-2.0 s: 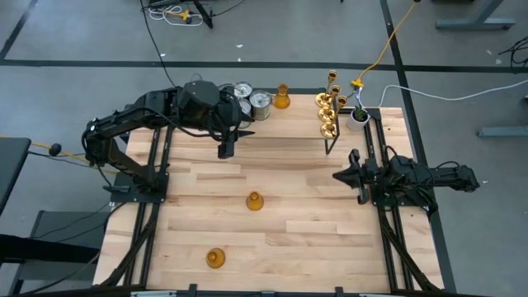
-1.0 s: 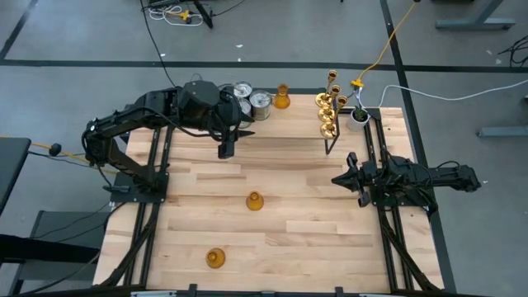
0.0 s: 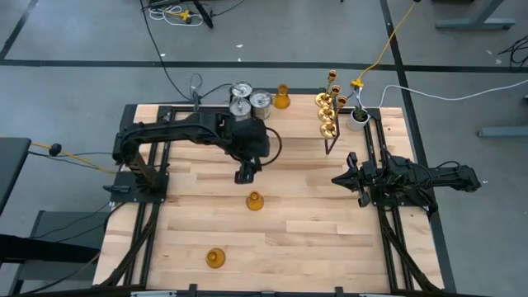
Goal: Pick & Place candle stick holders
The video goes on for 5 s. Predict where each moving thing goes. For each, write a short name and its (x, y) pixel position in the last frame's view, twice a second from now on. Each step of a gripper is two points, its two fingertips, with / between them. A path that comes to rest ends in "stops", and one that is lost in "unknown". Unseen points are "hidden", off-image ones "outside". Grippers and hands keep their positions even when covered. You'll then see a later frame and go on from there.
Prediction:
amber glass candlestick holder: (255, 200) (255, 200) (255, 200) (255, 200) (255, 200) (255, 200) (255, 200) (255, 200) (256, 200) (260, 199) (266, 193)
robot's left gripper: (263, 156)/(261, 171) (260, 161)/(257, 182) (251, 173)/(249, 193) (258, 185)/(254, 204) (257, 189)/(254, 208) (255, 190)/(251, 209) (256, 190)/(254, 205) (258, 191)/(256, 204) (258, 193)/(257, 203) (259, 193)/(258, 202) (269, 187)/(268, 197)

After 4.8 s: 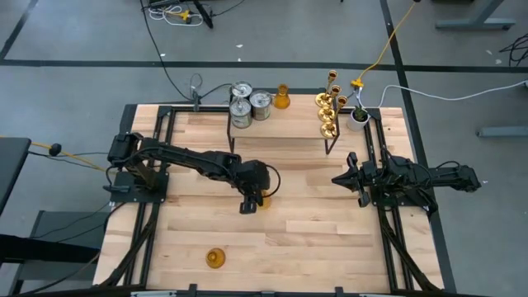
amber glass candlestick holder: (262, 199) (272, 184) (276, 163) (279, 146) (281, 125) (283, 127) (282, 126) stops
robot's left gripper: (264, 190)/(263, 200) (273, 172)/(273, 182) (275, 150)/(277, 160) (277, 133)/(280, 143) (278, 112)/(281, 121) (282, 113)/(285, 121) (280, 112)/(283, 121) (277, 110)/(281, 119) (279, 110)/(282, 120) (279, 109)/(283, 119) (279, 105)/(284, 121)

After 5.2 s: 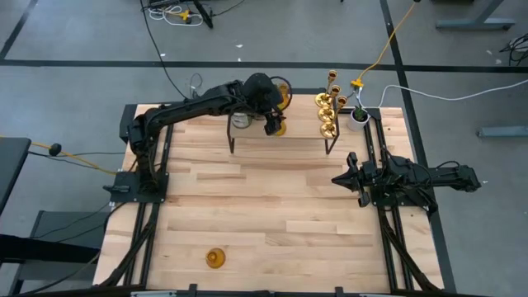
amber glass candlestick holder: (278, 125) (278, 125) (278, 125) (278, 125) (278, 125) (278, 124) (279, 123) (280, 121) (282, 120) (282, 118) (283, 113)
robot's left gripper: (279, 101)/(285, 118) (277, 104)/(281, 120) (271, 128)/(271, 136) (270, 129)/(270, 130) (273, 127)/(273, 127) (281, 124)/(281, 124) (280, 125)/(280, 125) (279, 117)/(279, 117) (283, 124)/(283, 124) (288, 119)/(288, 119) (285, 112)/(285, 112)

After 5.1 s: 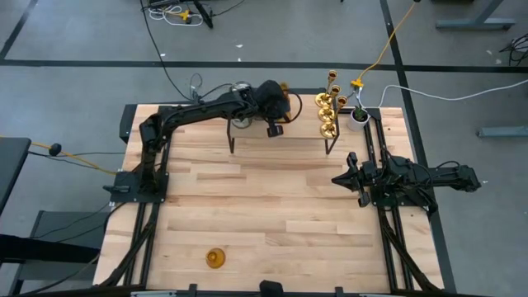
robot's left gripper: (284, 110)/(284, 110) (286, 112)/(286, 112) (282, 125)/(282, 125) (274, 143)/(274, 143) (250, 168)/(250, 168) (228, 199)/(228, 200) (219, 223)/(215, 229) (214, 232)/(204, 251) (219, 243)/(206, 267) (219, 249)/(209, 273) (219, 247)/(211, 270)

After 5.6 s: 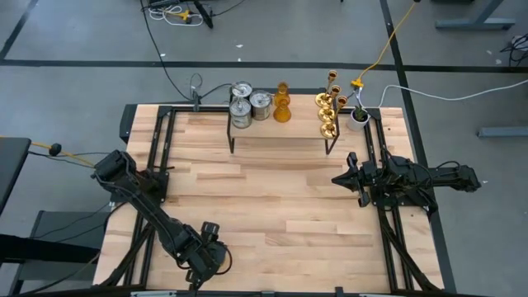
amber glass candlestick holder: hidden hidden hidden hidden (256, 231) (274, 190) (282, 151) (276, 118) (275, 121) (273, 125) (270, 126)
robot's left gripper: (216, 250)/(211, 266) (216, 253)/(213, 265) (217, 253)/(214, 264) (230, 251)/(228, 262) (253, 223)/(253, 234) (272, 181)/(273, 191) (277, 142)/(280, 151) (269, 110)/(275, 117) (269, 113)/(274, 120) (269, 116)/(273, 123) (267, 119)/(271, 127)

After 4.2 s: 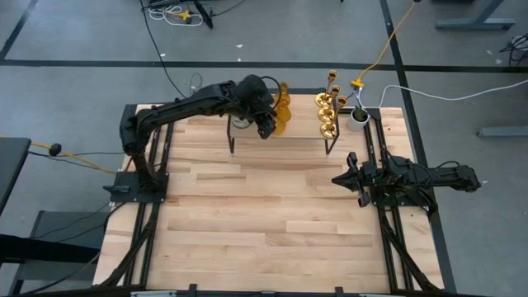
robot's left gripper: (270, 114)/(275, 122) (268, 116)/(273, 124) (266, 119)/(271, 126) (265, 116)/(270, 124) (267, 113)/(272, 122) (269, 108)/(277, 121) (264, 108)/(272, 121) (255, 117)/(260, 125) (257, 119)/(258, 122) (257, 120)/(258, 121) (262, 118)/(262, 118)

